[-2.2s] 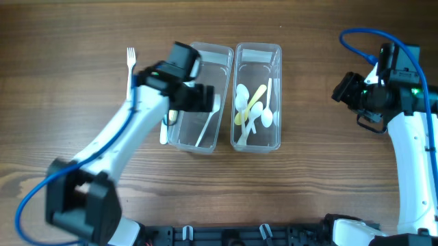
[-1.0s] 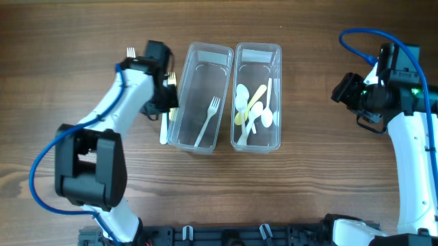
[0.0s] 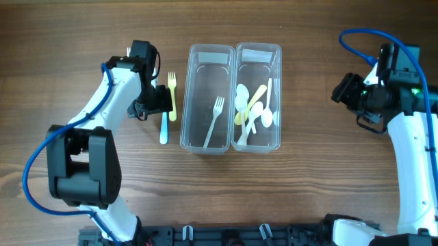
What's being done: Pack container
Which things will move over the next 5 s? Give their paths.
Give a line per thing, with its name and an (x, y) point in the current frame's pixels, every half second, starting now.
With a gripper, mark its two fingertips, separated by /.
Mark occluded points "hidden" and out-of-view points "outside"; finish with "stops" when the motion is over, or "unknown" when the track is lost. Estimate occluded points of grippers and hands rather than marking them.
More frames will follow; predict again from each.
light blue plastic fork: (164, 118) (164, 118) (164, 118) (162, 120) (162, 105) (200, 94) (209, 97) (209, 103) stops
yellow plastic fork: (172, 96) (172, 96) (173, 96) (173, 96) (172, 96) (172, 96) (172, 96) (172, 96) (172, 96) (169, 97) (166, 103)
robot's left gripper: (144, 114)/(168, 110) (152, 118)/(172, 118) (157, 119)/(171, 119) (160, 122)/(160, 122) (159, 106)/(160, 105) (203, 85)/(204, 85) (172, 81)/(206, 83) (146, 91)/(176, 87) (151, 95)/(175, 93) (165, 97)/(172, 97) (166, 103)/(167, 103)

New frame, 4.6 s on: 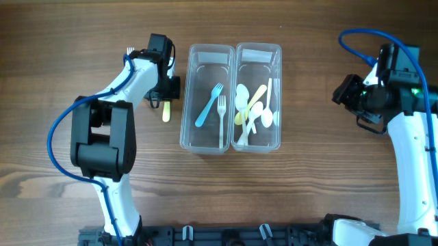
yellow plastic fork: (168, 97) (176, 98) (208, 84) (217, 91) (220, 94) stops
white plastic fork: (130, 71) hidden (130, 71) (130, 71) (130, 71) (130, 71) (130, 71) (131, 72) (144, 74) (179, 76) (210, 104)
robot's left gripper: (168, 97)/(169, 98) (171, 87)/(172, 87) (209, 86)/(215, 87) (153, 79)/(180, 82) (115, 78)/(137, 75) (120, 67)/(143, 66) (122, 69)/(143, 70) (128, 72)/(141, 73) (138, 78)/(138, 78) (176, 70)/(176, 70) (204, 91)/(218, 92)
robot's right gripper: (336, 93)/(353, 104) (336, 93)/(353, 104) (336, 92)/(353, 103) (336, 92)/(353, 103) (336, 90)/(353, 101) (336, 91)/(353, 102) (336, 94)/(353, 105) (335, 99)/(352, 109) (335, 103)/(351, 113) (336, 101)/(351, 111) (337, 88)/(353, 96)

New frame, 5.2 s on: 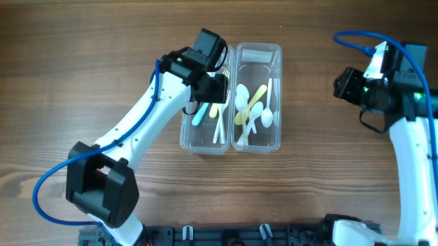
robot's left gripper: (202, 93)/(222, 94) (136, 64)/(159, 61) (58, 111)/(112, 99) (56, 112)/(110, 99) (56, 112)/(110, 99) (61, 123)/(113, 111) (85, 167)/(128, 159) (84, 167)/(128, 159) (84, 167)/(128, 159) (80, 155)/(124, 144) (74, 119)/(113, 101)
robot's right gripper: (336, 81)/(356, 89) (347, 75)/(381, 76) (341, 76)/(385, 77) (331, 67)/(369, 70) (356, 59)/(407, 57) (370, 86)/(434, 78) (365, 91)/(426, 83) (347, 122)/(400, 116) stops

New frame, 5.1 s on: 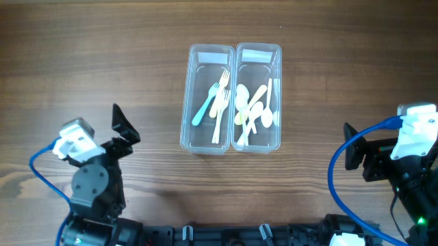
robot's left gripper: (77, 124)/(115, 106) (87, 139)/(122, 123) (96, 142)/(129, 129) (102, 141)/(135, 129) stops
robot's right gripper: (346, 125)/(398, 118) (346, 125)/(398, 118) (346, 125)/(398, 118) (346, 125)/(398, 118) (346, 125)/(398, 118) (346, 125)/(398, 118) (346, 126)/(397, 119) (351, 110)/(406, 103) (326, 132)/(370, 125) (315, 136)/(355, 129) (308, 136)/(345, 130)

